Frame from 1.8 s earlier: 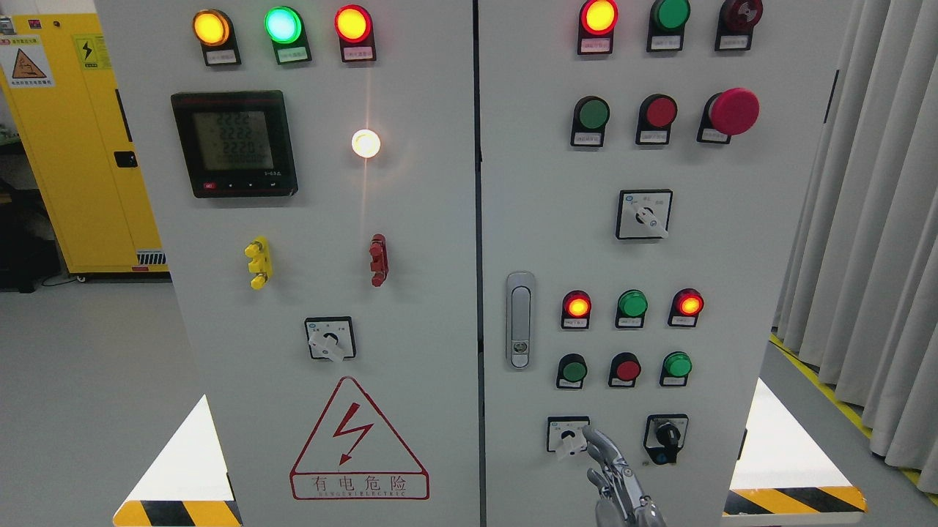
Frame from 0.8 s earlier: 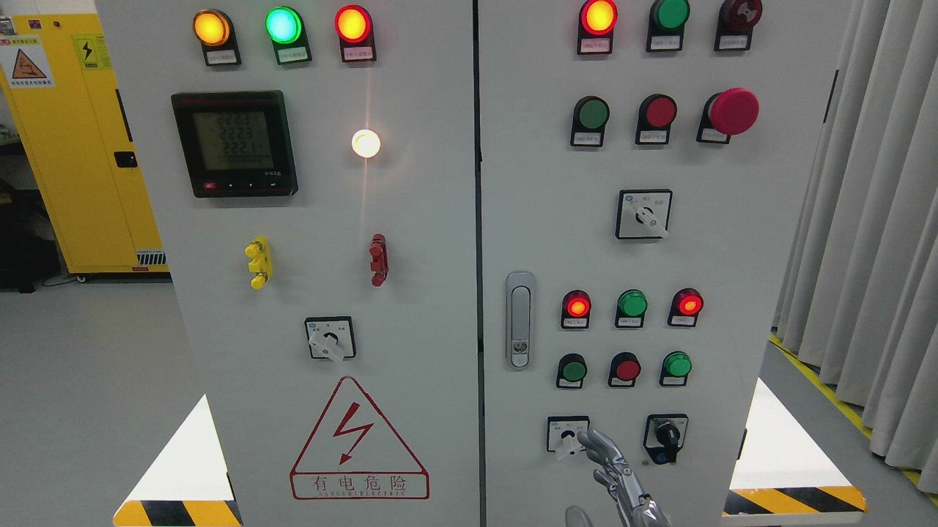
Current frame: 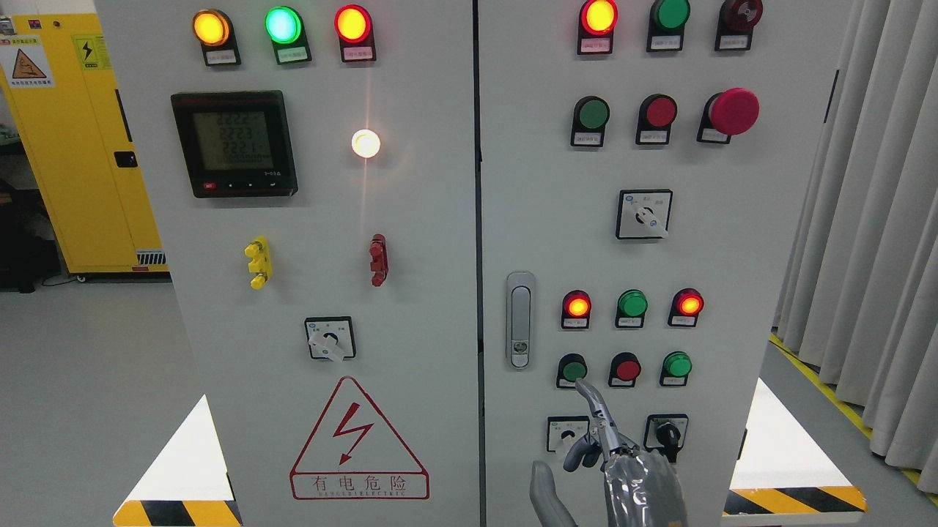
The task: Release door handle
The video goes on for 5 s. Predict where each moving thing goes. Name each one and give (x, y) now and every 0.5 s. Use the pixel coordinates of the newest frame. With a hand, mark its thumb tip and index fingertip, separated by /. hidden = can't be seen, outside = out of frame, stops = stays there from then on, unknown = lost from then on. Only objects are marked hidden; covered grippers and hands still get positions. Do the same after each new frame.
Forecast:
grey robot hand: (538, 464)/(577, 382) (512, 426)/(548, 347) (497, 424)/(526, 348) (490, 422)/(515, 347) (495, 420)/(517, 346) (496, 417)/(518, 344) (499, 414)/(519, 342) (500, 414)/(519, 342) (501, 417)/(519, 343) stops

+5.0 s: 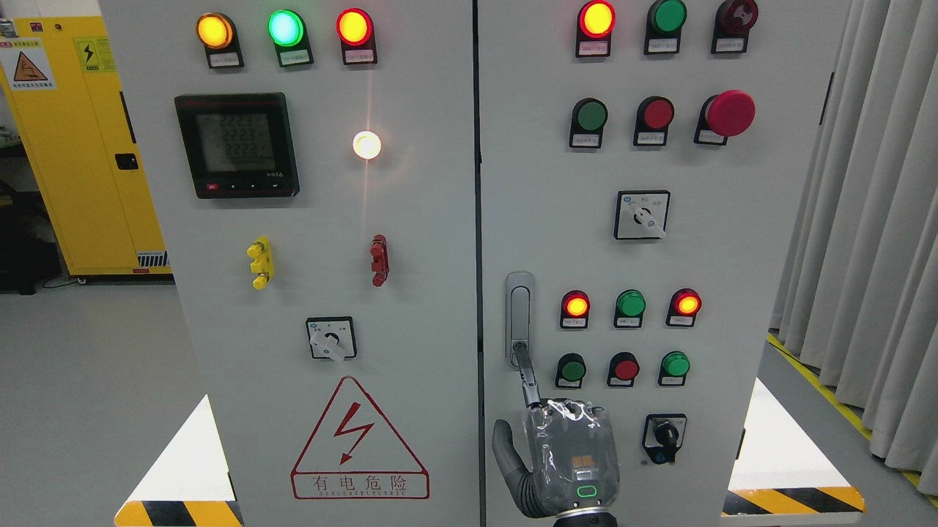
grey robot hand: (500, 422)/(517, 344) (501, 423)/(518, 345) (501, 425)/(519, 345) (501, 427)/(519, 348) (503, 433)/(520, 357) (503, 429)/(520, 356) (503, 425)/(521, 355) (507, 419)/(524, 365) (513, 430)/(525, 401) (520, 444)/(543, 444) (513, 429)/(552, 441)

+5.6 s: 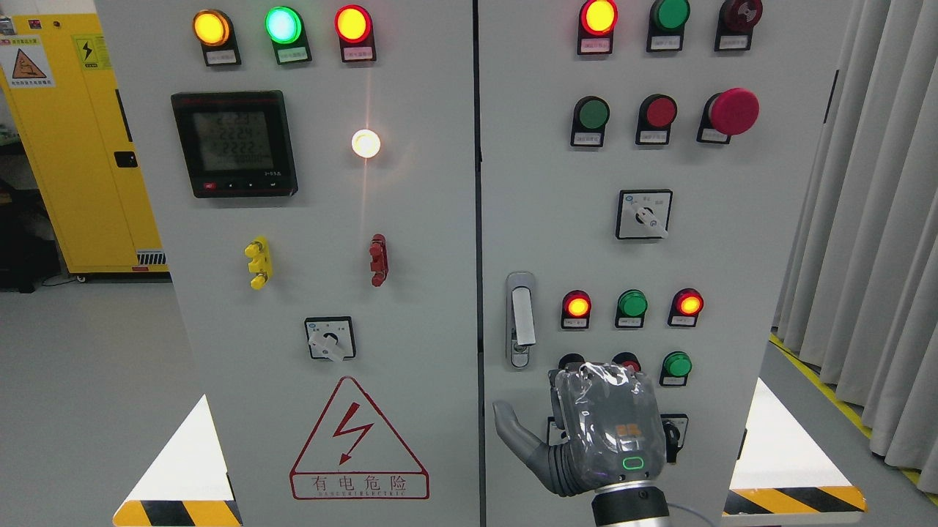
grey robot hand: (498, 403)/(558, 420) (500, 376)/(558, 396) (501, 349)/(557, 371) (504, 341)/(559, 363) (506, 338)/(560, 360) (506, 338)/(559, 359) (506, 338)/(558, 359) (508, 338)/(558, 360) stops

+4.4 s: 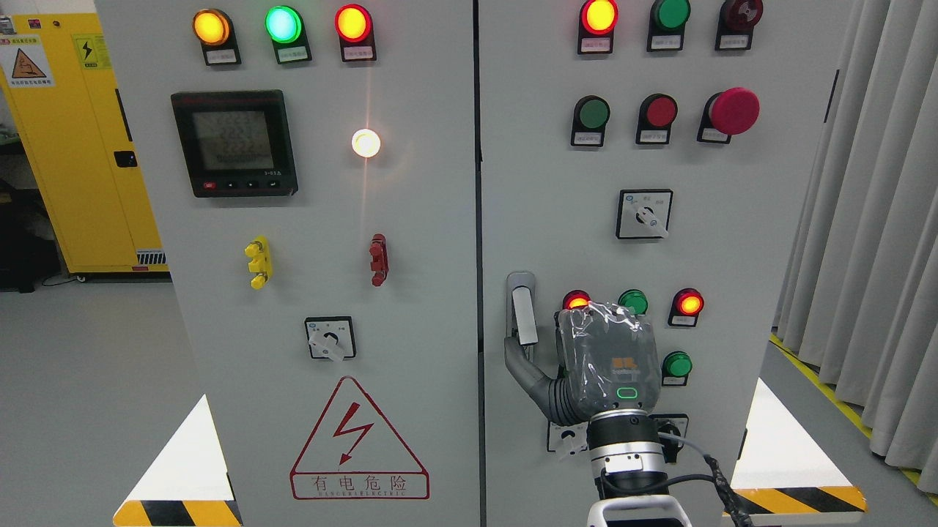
silver door handle: (525, 316) (526, 315) (530, 315) (532, 313) (534, 312) (535, 310) (536, 309) stops
grey robot hand: (510, 338)/(560, 359) (513, 335)/(561, 357) (520, 332)/(564, 356) (525, 330)/(566, 355) (530, 329)/(567, 355) (534, 328)/(569, 354) (536, 327)/(572, 353) (538, 326)/(576, 352) (541, 324)/(579, 350) (545, 321)/(582, 347) (548, 317)/(585, 345)

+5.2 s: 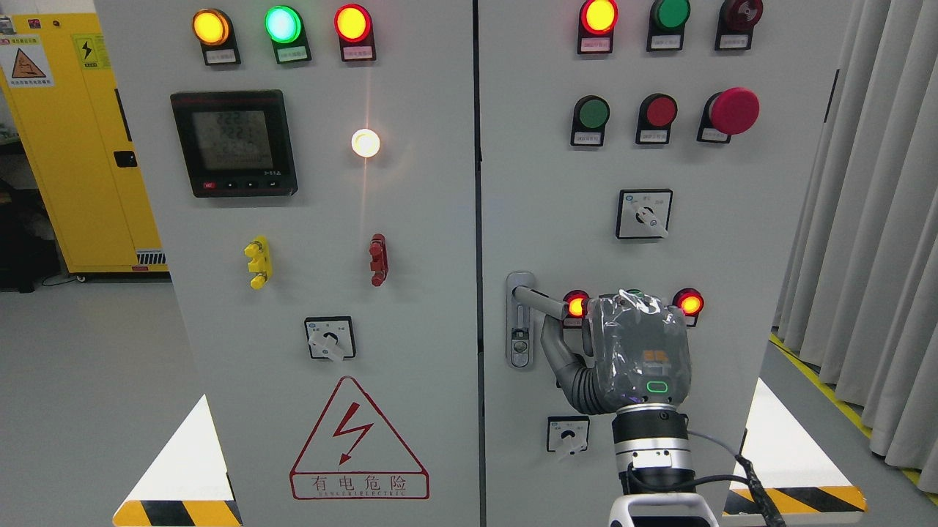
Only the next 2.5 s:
grey robot hand: (550, 316)/(586, 344) (551, 313)/(588, 343) (561, 340)/(596, 361) (571, 366)/(605, 380) (602, 365)/(633, 339) (632, 357)/(660, 294)

